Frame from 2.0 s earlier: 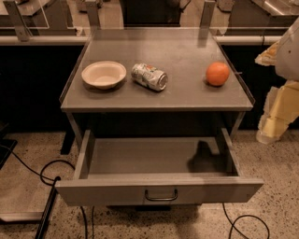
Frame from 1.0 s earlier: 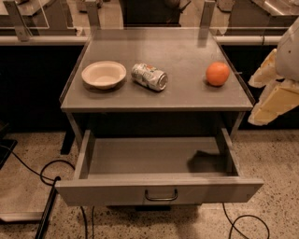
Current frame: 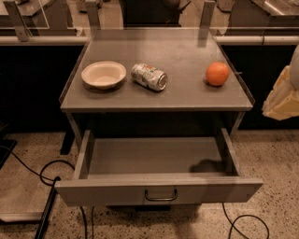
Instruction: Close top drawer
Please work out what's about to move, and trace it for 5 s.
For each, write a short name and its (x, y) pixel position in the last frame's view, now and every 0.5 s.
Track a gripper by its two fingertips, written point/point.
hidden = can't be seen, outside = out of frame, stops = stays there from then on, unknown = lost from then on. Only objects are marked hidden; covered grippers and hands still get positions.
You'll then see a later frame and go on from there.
gray top drawer: (159, 168) (159, 168) (159, 168) (159, 168) (159, 168) (159, 168) (159, 168) (159, 166) (158, 164) stops
robot gripper with yellow fingers: (263, 108)/(265, 114) (266, 150)/(268, 156) (257, 179)/(259, 185) (249, 183)/(252, 190) (231, 193)/(233, 201) (216, 192)/(218, 200) (204, 194)/(205, 201) (201, 190)/(202, 197) (199, 186)/(199, 193) (199, 183)/(200, 193) (200, 181)/(200, 200)

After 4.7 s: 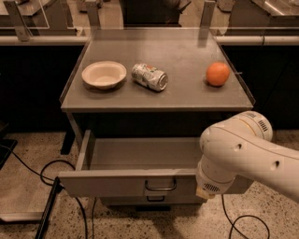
gray top drawer: (158, 162) (158, 162) (158, 157) (157, 153) (157, 153) (157, 153) (157, 153) (157, 153) (157, 153) (157, 152) (157, 148)
robot gripper with yellow fingers: (199, 183)/(200, 194) (200, 179)/(200, 202) (201, 171)/(198, 214) (202, 166)/(197, 221) (201, 176)/(199, 208) (200, 179)/(200, 192) (199, 172)/(200, 178) (198, 164)/(199, 170) (199, 165)/(199, 170) (200, 161)/(199, 180) (200, 153)/(197, 190)

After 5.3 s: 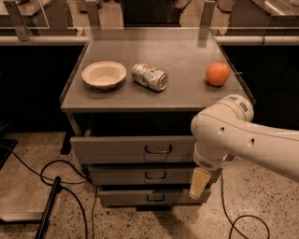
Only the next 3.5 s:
robot gripper with yellow fingers: (201, 146)/(194, 197) (200, 153)/(197, 186) (199, 163)/(200, 173) (196, 156)/(198, 162) (193, 149)/(194, 155) (194, 149)/(195, 155) (193, 149)/(195, 155) (195, 144)/(194, 167)

